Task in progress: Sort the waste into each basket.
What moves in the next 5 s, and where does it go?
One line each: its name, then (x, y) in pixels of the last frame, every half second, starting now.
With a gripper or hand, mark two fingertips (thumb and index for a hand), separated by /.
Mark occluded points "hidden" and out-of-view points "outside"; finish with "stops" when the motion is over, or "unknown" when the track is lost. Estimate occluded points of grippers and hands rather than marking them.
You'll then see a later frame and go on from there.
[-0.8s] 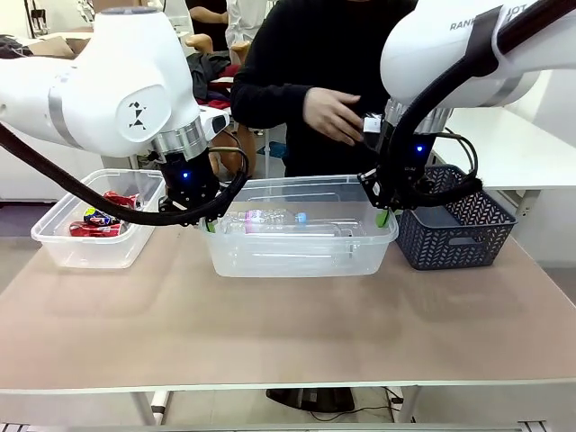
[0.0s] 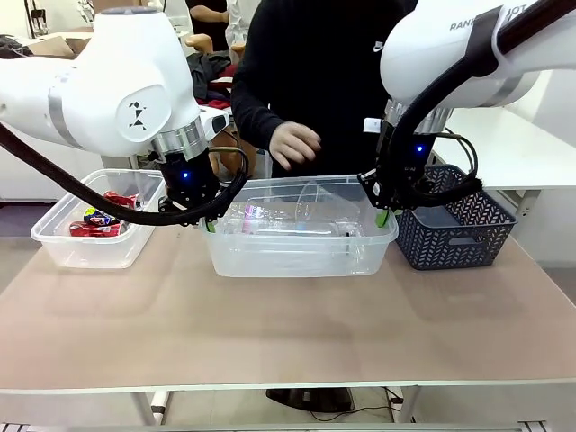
clear plastic bin: (296, 227) (296, 227) (295, 221) (292, 215) (283, 205) (277, 199) (276, 200) (278, 199) (277, 195) (275, 193) (271, 190)
plastic bottle with blue cap: (259, 215) (257, 217) (257, 214) (256, 210) (248, 201) (243, 195) (243, 196) (249, 194) (250, 190) (248, 189) (244, 187)
clear plastic cup: (328, 205) (327, 206) (323, 202) (318, 197) (307, 189) (300, 184) (300, 186) (302, 185) (302, 182) (300, 181) (296, 178)
clear plastic can: (326, 233) (324, 234) (321, 228) (316, 221) (304, 212) (297, 206) (296, 208) (298, 206) (298, 202) (295, 201) (291, 197)
hand on the left: (320, 139)/(320, 149) (254, 162)/(256, 175) (230, 155)/(237, 176) (210, 150)/(221, 177) (210, 155)/(221, 183) (209, 158)/(220, 187) (211, 159)/(222, 189) (221, 159)/(229, 188) (225, 155)/(231, 185) (223, 155)/(229, 184) (218, 154)/(224, 182)
hand on the right: outside (427, 139)/(425, 153) (390, 148)/(387, 172) (358, 155)/(354, 188) (347, 158)/(341, 190) (341, 160)/(334, 191) (340, 161)/(334, 193) (341, 161)/(335, 192) (339, 159)/(335, 189) (336, 158)/(333, 186) (331, 152)/(330, 183)
robot's left gripper: (212, 234)/(209, 235) (212, 234)/(209, 235) (212, 234)/(209, 235) (208, 220)/(206, 220) (202, 206)/(200, 206) (203, 207)/(201, 208) (216, 201)/(185, 209) (226, 180)/(185, 191) (221, 177)/(178, 188) stops
robot's right gripper: (383, 224)/(380, 224) (383, 224)/(380, 224) (383, 224)/(380, 224) (365, 205)/(362, 204) (347, 195)/(345, 194) (349, 195)/(346, 195) (362, 194)/(334, 191) (379, 168)/(342, 163) (395, 160)/(355, 153) stops

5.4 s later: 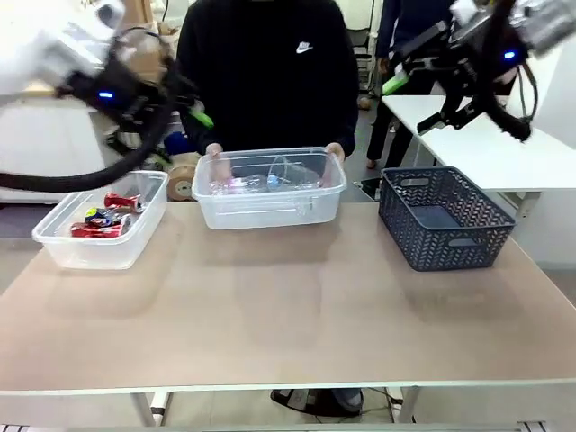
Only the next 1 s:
clear plastic bin: (269, 188) (265, 174) (207, 214)
plastic bottle with blue cap: (244, 185) (252, 171) (222, 213)
clear plastic cup: (294, 175) (286, 162) (214, 194)
clear plastic can: (290, 195) (279, 182) (195, 219)
hand on the left: (214, 154)/(221, 181) (221, 153)/(209, 166) (206, 170)/(193, 174)
hand on the right: (328, 150)/(328, 182) (319, 149)/(313, 188) (299, 163)/(294, 177)
robot's left gripper: (205, 125)/(171, 161) (107, 96)/(103, 153) (103, 107)/(98, 163)
robot's right gripper: (415, 130)/(384, 92) (487, 130)/(490, 67) (488, 141)/(490, 80)

